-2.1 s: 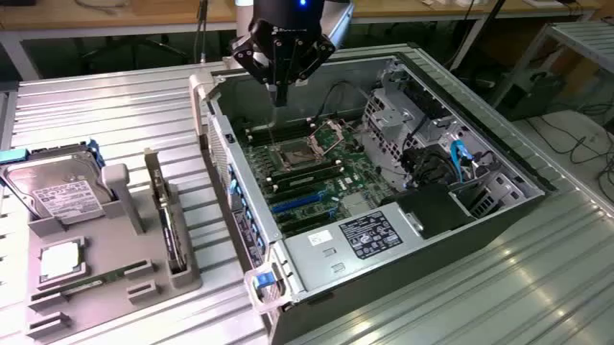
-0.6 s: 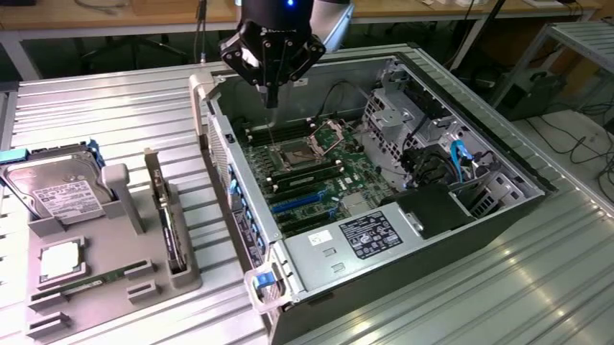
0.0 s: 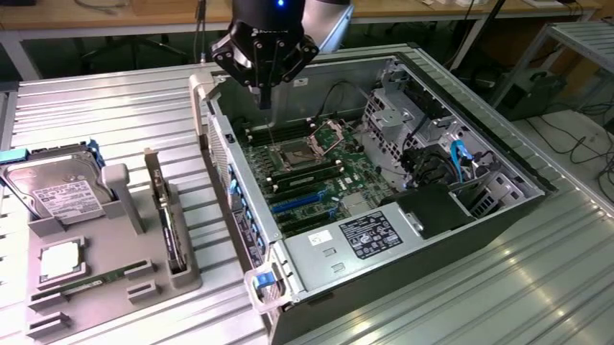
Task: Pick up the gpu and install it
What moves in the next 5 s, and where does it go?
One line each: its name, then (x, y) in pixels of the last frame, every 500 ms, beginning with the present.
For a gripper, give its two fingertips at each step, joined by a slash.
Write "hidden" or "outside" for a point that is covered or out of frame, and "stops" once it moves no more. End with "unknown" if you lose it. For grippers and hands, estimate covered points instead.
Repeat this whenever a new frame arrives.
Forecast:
gripper: (264, 106)/(263, 106) (259, 107)/(259, 107) (254, 107)/(254, 107) (249, 108)/(249, 108) (244, 109)/(244, 109) (240, 110)/(239, 110) (234, 111)/(234, 111) (227, 113)/(226, 113) (219, 115)/(218, 115) (211, 118)/(210, 118) (203, 120)/(203, 121)

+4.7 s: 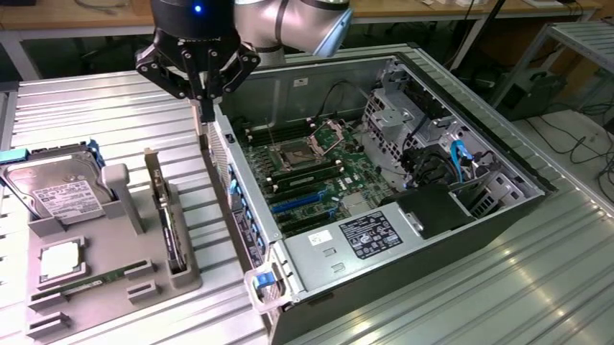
gripper: (208, 119)/(207, 119) (200, 122)/(199, 122) (190, 126)/(190, 126) (179, 132)/(178, 133) (171, 137)/(170, 137) (161, 139)/(161, 139) (155, 141)/(154, 141) (148, 143)/(147, 144) (140, 147)/(140, 147) stops

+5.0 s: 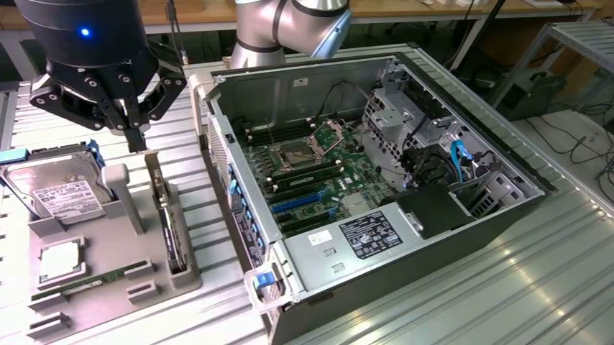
gripper: (140, 147)/(139, 147) (140, 147)/(139, 147) (151, 145)/(128, 150) (164, 141)/(112, 151) (166, 145)/(113, 157) (167, 151)/(116, 163) (168, 157)/(118, 168) (170, 162)/(120, 173) (171, 166)/(122, 178) (172, 171)/(124, 183) (173, 175)/(126, 187)

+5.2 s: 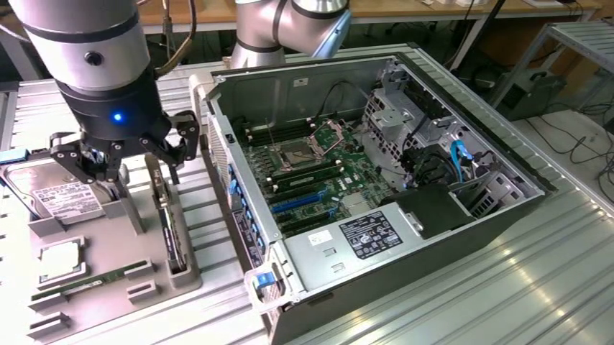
gripper: (174, 185)/(128, 197) (176, 201)/(132, 213) (178, 205)/(135, 217) (180, 209)/(137, 221) (182, 213)/(140, 225) (185, 216)/(144, 228) (187, 219)/(147, 231) (188, 222)/(148, 234) (188, 224)/(149, 235) (188, 224)/(149, 235) (182, 227)/(156, 235)

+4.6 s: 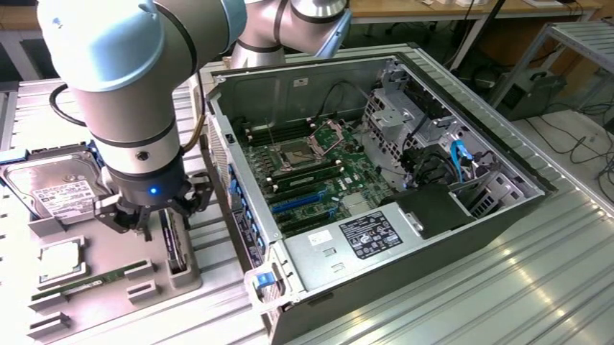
graphics card: (168, 218) (168, 218) (168, 218) (168, 218) (167, 218) (166, 216) (165, 214) (164, 213) (164, 211) stops
gripper: (186, 225)/(151, 235) (180, 228)/(158, 234) (175, 230)/(163, 233) (175, 230)/(163, 233) (175, 229)/(163, 232) (174, 227)/(162, 230) (174, 225)/(161, 228) (173, 223)/(161, 226) (173, 221)/(160, 225) stops

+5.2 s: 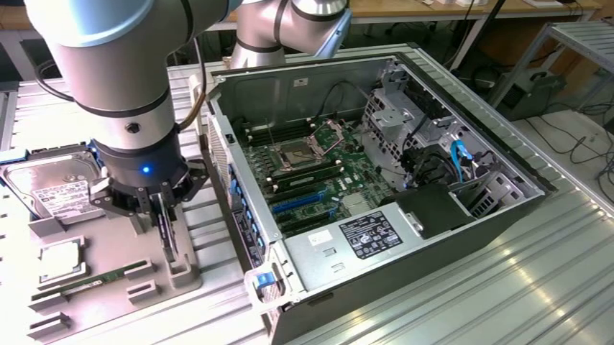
gripper: (171, 217)/(158, 221) (171, 216)/(158, 220) (171, 215)/(158, 219) (170, 214)/(157, 218) (170, 213)/(157, 217) (170, 212)/(156, 216) (169, 211)/(156, 215) (169, 210)/(156, 214) (168, 208)/(155, 212) stops

